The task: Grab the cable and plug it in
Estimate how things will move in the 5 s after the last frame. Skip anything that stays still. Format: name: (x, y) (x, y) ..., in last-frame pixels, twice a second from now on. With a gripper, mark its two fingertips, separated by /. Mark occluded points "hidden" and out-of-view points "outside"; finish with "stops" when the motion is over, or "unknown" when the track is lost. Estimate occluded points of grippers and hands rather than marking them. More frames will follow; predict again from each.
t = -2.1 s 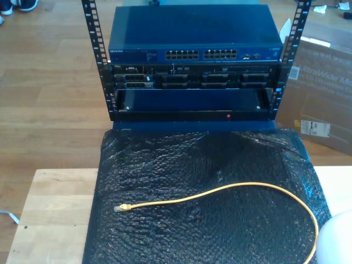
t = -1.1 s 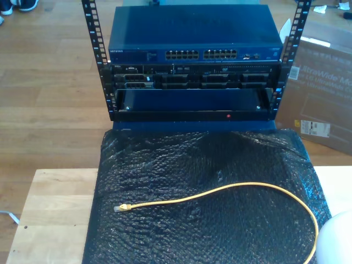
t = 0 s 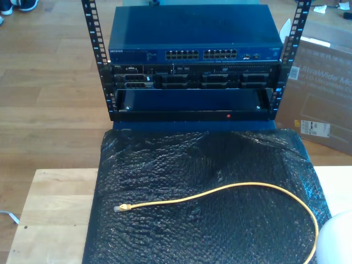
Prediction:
robot's left gripper: outside outside outside outside outside outside (17, 256)/outside (24, 239)/outside (26, 241)/outside (29, 244)/outside (28, 244)/outside
robot's right gripper: outside outside outside outside outside outside outside outside outside (282, 148)/(278, 116) (224, 168)/(218, 135)

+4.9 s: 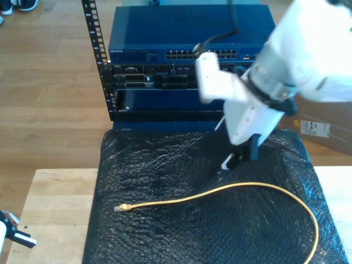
yellow ethernet cable: (235, 185) (235, 185) (235, 185) (235, 185) (235, 185) (235, 186) (248, 186) (270, 185) (285, 189) (291, 199) (292, 202)
robot's left gripper: (28, 244)/outside (29, 244)/outside (29, 244)/outside (29, 245)/outside (29, 245)/outside (29, 245)/outside (32, 247)/outside (40, 238)/outside (91, 204)/(81, 241) (131, 179)/(124, 215) (171, 158)/(167, 192)
robot's right gripper: (231, 164)/(226, 130) (191, 186)/(185, 154) (163, 205)/(158, 173) (146, 215)/(140, 188) (138, 212)/(134, 196) (137, 208)/(135, 201) (141, 195)/(140, 191) (199, 168)/(199, 164) (233, 170)/(232, 166) (254, 176)/(253, 172) (252, 170)/(251, 166)

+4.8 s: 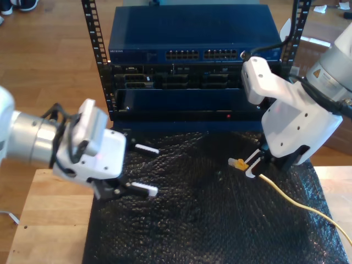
yellow ethernet cable: (294, 203) (289, 200) (280, 199) (278, 197) (278, 196) (278, 195) (279, 195) (280, 198) (279, 196) (275, 192) (272, 189)
robot's left gripper: (153, 157)/(150, 191) (193, 162)/(187, 197) (204, 146)/(200, 180) (195, 141)/(194, 170) (196, 148)/(195, 168) (195, 152)/(194, 165) (196, 158)/(196, 162) (197, 161)/(197, 165) (188, 162)/(188, 165) (171, 157)/(171, 158) (165, 147)/(163, 148)
robot's right gripper: (253, 173)/(252, 169) (249, 169)/(248, 165) (217, 170)/(217, 165) (216, 169)/(216, 165) (216, 164)/(216, 160) (216, 163)/(216, 159) (216, 164)/(216, 160) (219, 172)/(216, 147) (227, 169)/(220, 134) (233, 155)/(224, 113) (211, 148)/(203, 100)

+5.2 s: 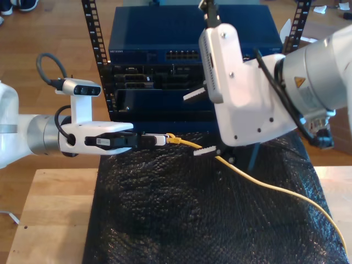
yellow ethernet cable: (271, 187) (269, 185) (267, 182) (266, 181) (265, 181) (266, 178) (267, 172) (268, 170) (268, 170) (278, 177) (313, 164)
robot's left gripper: (163, 144)/(161, 144) (159, 137)/(156, 137) (154, 130)/(151, 130) (150, 128)/(146, 127) (147, 122)/(143, 122) (148, 123)/(144, 123) (148, 123)/(144, 123) (148, 123)/(144, 123) (158, 124)/(124, 122) (155, 118)/(128, 117) (148, 120)/(135, 124)
robot's right gripper: (200, 151)/(191, 101) (186, 150)/(177, 98) (172, 144)/(164, 91) (165, 137)/(161, 103) (165, 132)/(161, 105) (163, 128)/(161, 109) (163, 120)/(162, 109) (163, 119)/(163, 113) (164, 120)/(164, 114) (178, 137)/(177, 131) (263, 151)/(263, 146)

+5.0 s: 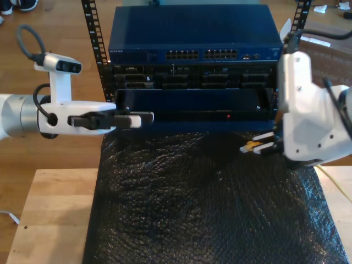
yellow ethernet cable: (313, 164) (325, 151) (333, 139) (322, 143) (317, 151) (316, 153) (315, 154) (313, 153) (305, 148) (297, 153) (301, 149)
robot's left gripper: (148, 120)/(135, 124) (123, 137)/(118, 150) (90, 163)/(85, 187) (48, 176)/(37, 206) outside outside outside outside outside stops
robot's right gripper: (263, 151)/(263, 146) (293, 150)/(294, 145) (309, 134)/(310, 130) (295, 138)/(296, 133) (288, 145)/(288, 140) (285, 145)/(285, 140) (285, 147)/(285, 143) (278, 142)/(278, 138) (262, 121)/(262, 117) (236, 106)/(236, 102) (244, 89)/(244, 85)

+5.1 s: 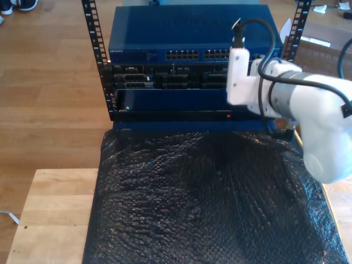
yellow ethernet cable: (303, 147) (303, 150) (301, 158) (297, 160) (296, 154) (298, 154) (300, 154) (301, 154) (299, 151) (295, 149) (294, 148)
robot's right gripper: (250, 81)/(251, 76) (241, 78)/(242, 74) (241, 84)/(241, 80) (231, 87)/(231, 83) (227, 81)/(227, 77) (245, 64)/(246, 60) (257, 72)/(259, 69) (248, 74)/(249, 71) (249, 67)/(249, 64) (244, 65)/(244, 62) (245, 66)/(245, 63)

